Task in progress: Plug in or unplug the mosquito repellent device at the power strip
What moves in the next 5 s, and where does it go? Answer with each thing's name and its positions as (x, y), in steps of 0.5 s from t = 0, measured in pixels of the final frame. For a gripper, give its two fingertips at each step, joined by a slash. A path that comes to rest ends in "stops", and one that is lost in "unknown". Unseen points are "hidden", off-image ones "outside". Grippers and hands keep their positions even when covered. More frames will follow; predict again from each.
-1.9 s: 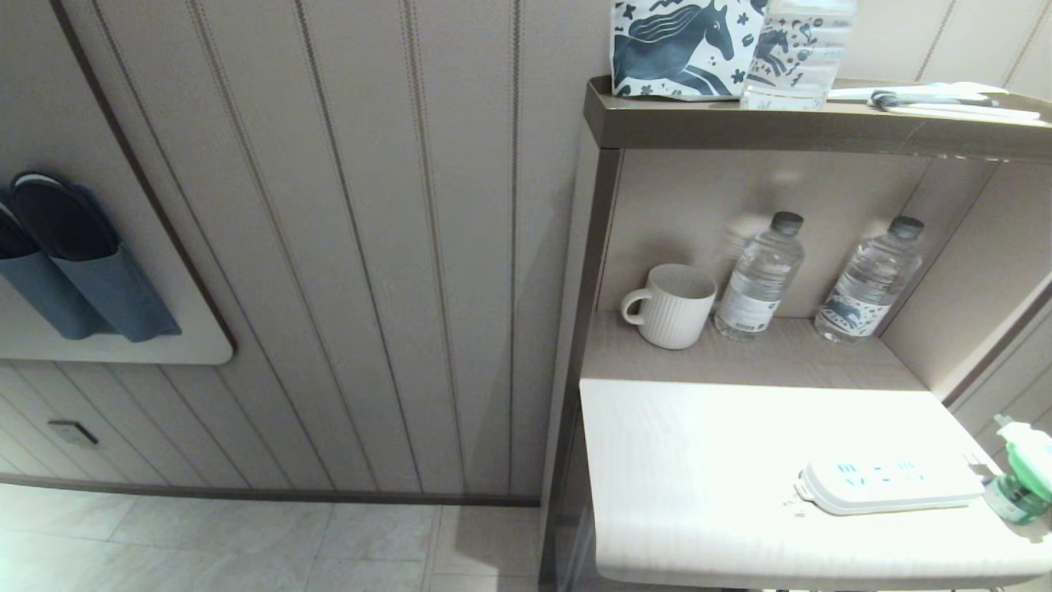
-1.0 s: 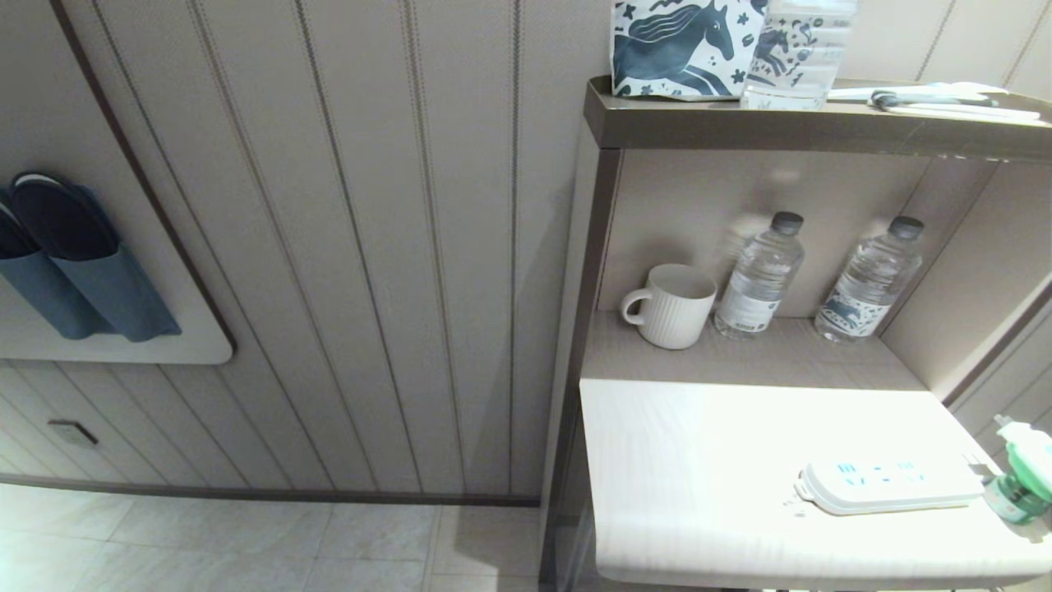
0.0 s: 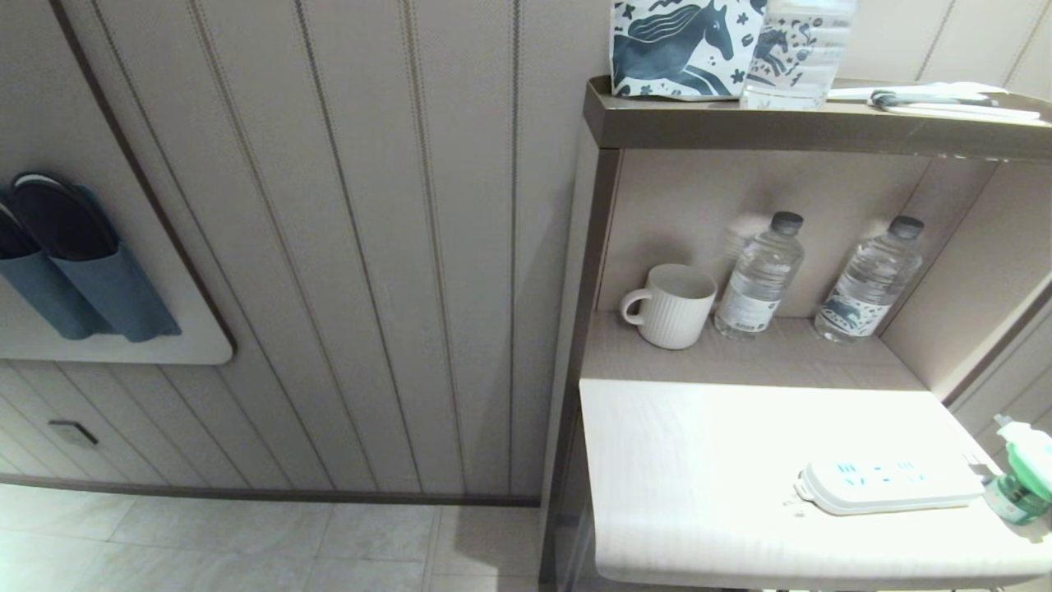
robot's right gripper: outside outside outside outside outside outside outside outside outside outside (1043, 447)/outside

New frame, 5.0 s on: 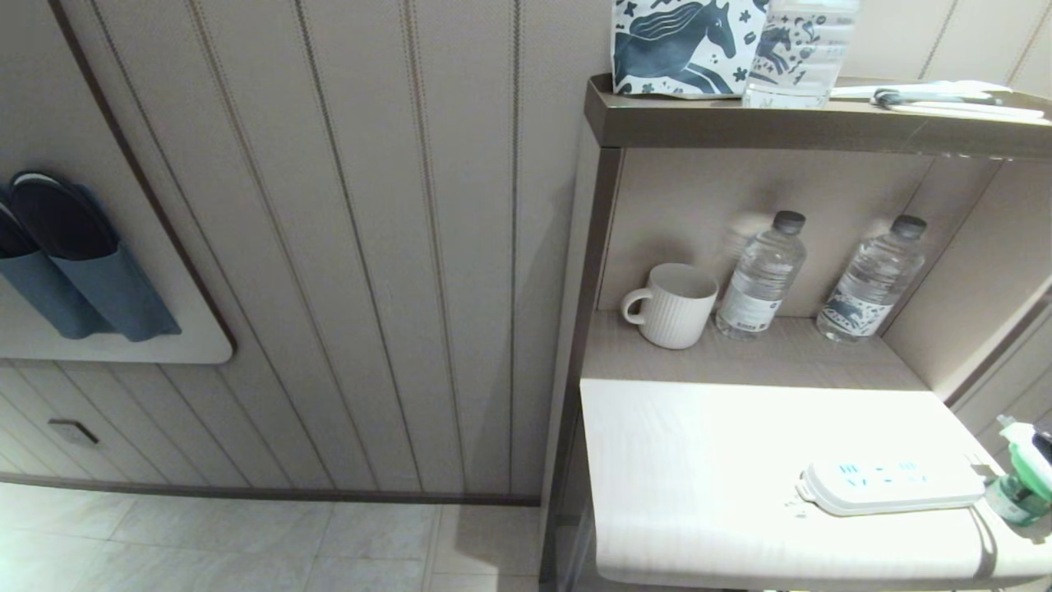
green mosquito repellent device: (1024, 474) (1024, 474) (1024, 474) (1024, 474) (1024, 474) (1024, 474) (1024, 474) (1024, 474) (1024, 474) (1028, 457) (1032, 441)
robot's right gripper: (1043, 447)/outside (1021, 453)/outside (1011, 456)/outside (1001, 459)/outside (995, 461)/outside (983, 459)/outside (983, 456)/outside (981, 454)/outside (979, 452)/outside (996, 454)/(1046, 458) (1005, 445)/outside

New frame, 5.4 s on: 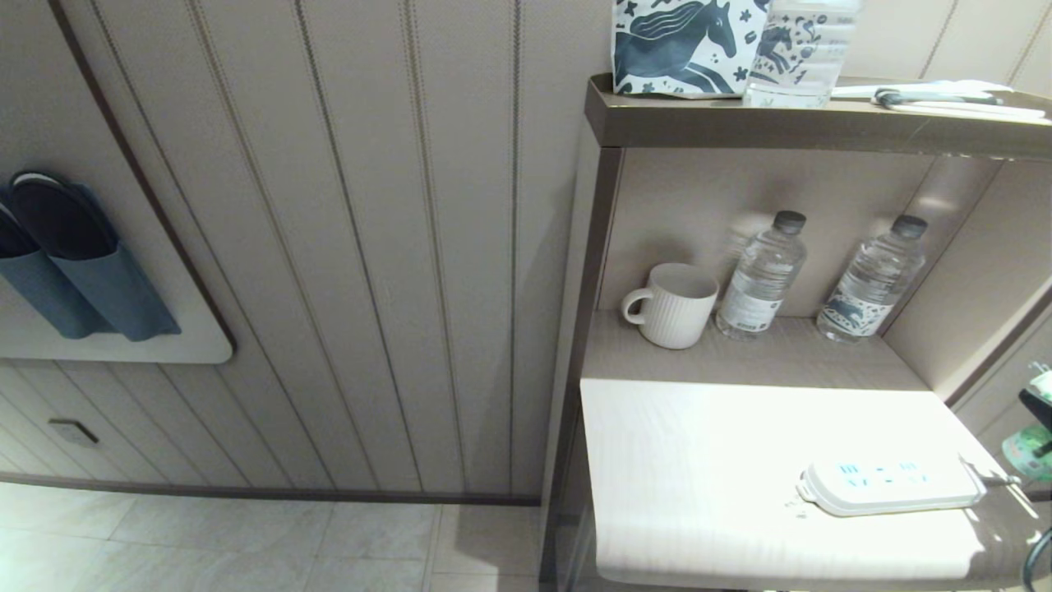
green mosquito repellent device: (1036, 428) hidden hidden hidden hidden (944, 459) (927, 458) (935, 461) (934, 469) stops
robot's right gripper: (1030, 405)/outside outside outside (988, 386)/outside (926, 407)/(985, 400) (887, 429)/(943, 426) (846, 444)/(900, 441) (862, 448)/(919, 439) (863, 464)/(919, 456) stops

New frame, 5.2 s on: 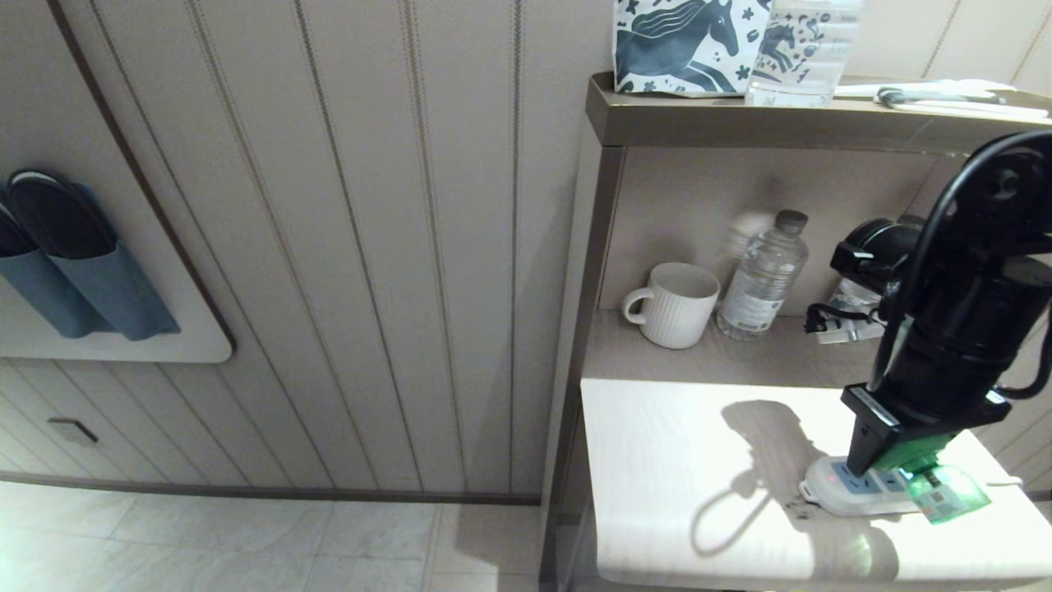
green mosquito repellent device: (930, 474) (927, 480) (924, 482) (916, 474) (913, 472) (914, 475) (915, 481) (914, 481) (913, 467) (916, 455) (902, 445)
robot's right gripper: (859, 473)/(913, 464) (859, 482)/(914, 472) (855, 482)/(909, 472) (847, 470)/(900, 460) (844, 474)/(896, 465) (844, 475)/(897, 465) (849, 484)/(902, 475) (844, 482)/(897, 473) (844, 470)/(900, 464) (857, 468)/(916, 462) (834, 443)/(891, 440)

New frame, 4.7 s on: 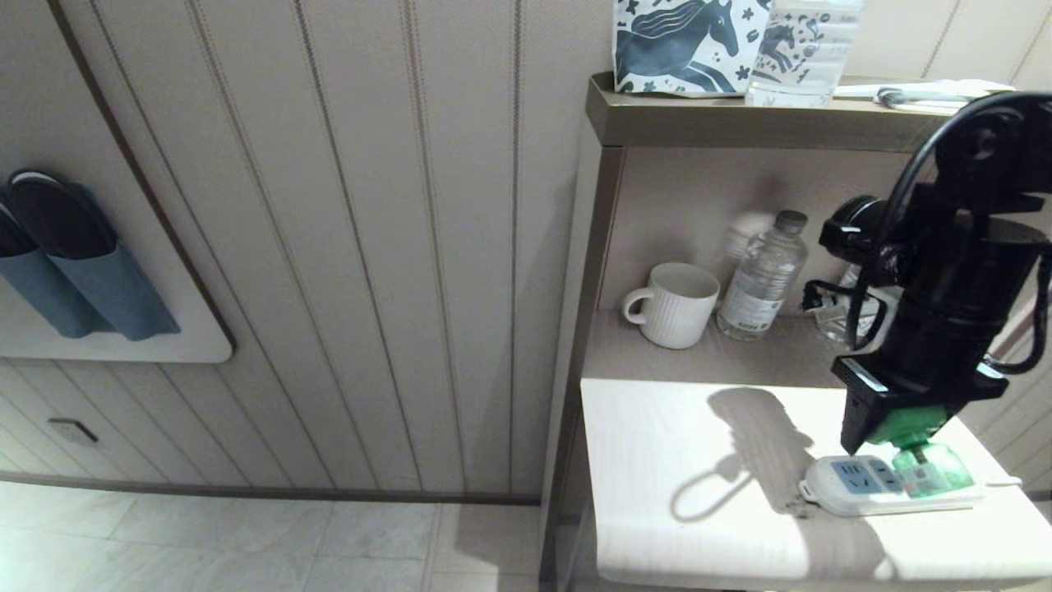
green mosquito repellent device: (919, 451) (893, 443) (893, 449) (899, 449) (907, 455) (916, 463) (925, 472) stops
robot's right gripper: (853, 454)/(913, 449) (831, 446)/(887, 443) (835, 452)/(890, 448) (838, 454)/(892, 451) (847, 464)/(902, 462) (860, 474)/(918, 472) (861, 478)/(919, 477) stops

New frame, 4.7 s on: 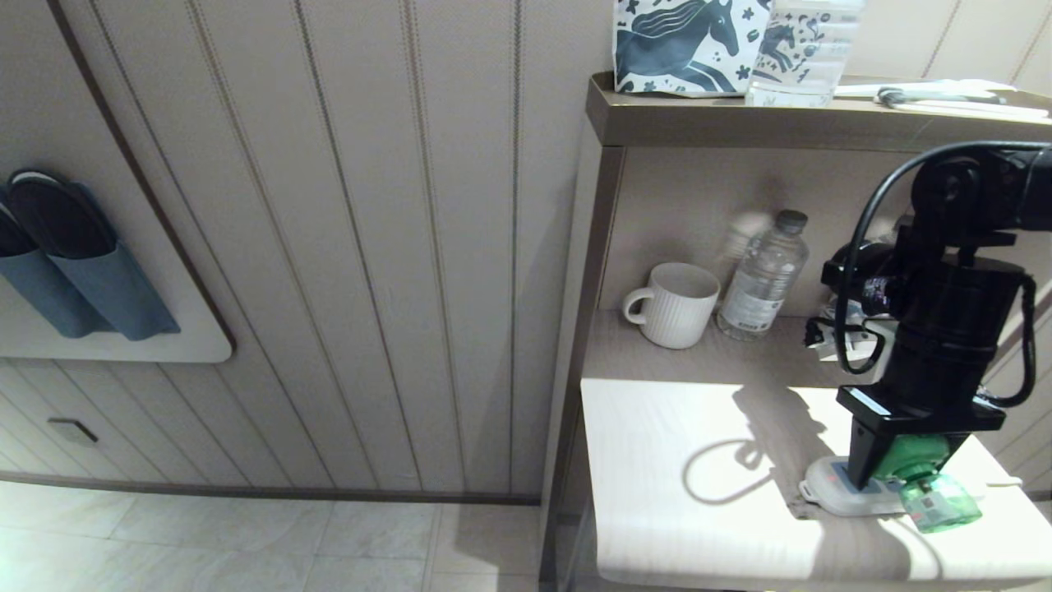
green mosquito repellent device: (925, 482) (922, 479) (916, 474) (916, 477) (916, 477) (910, 473) (907, 470) (904, 464) (899, 459) stops
robot's right gripper: (862, 487)/(920, 486) (860, 486)/(918, 485) (856, 479)/(913, 478) (855, 485)/(913, 484) (848, 485)/(905, 483) (840, 482)/(894, 480) (836, 481)/(890, 480) (830, 482)/(884, 481) (828, 488)/(881, 488) (822, 493)/(875, 492) (821, 503)/(874, 502)

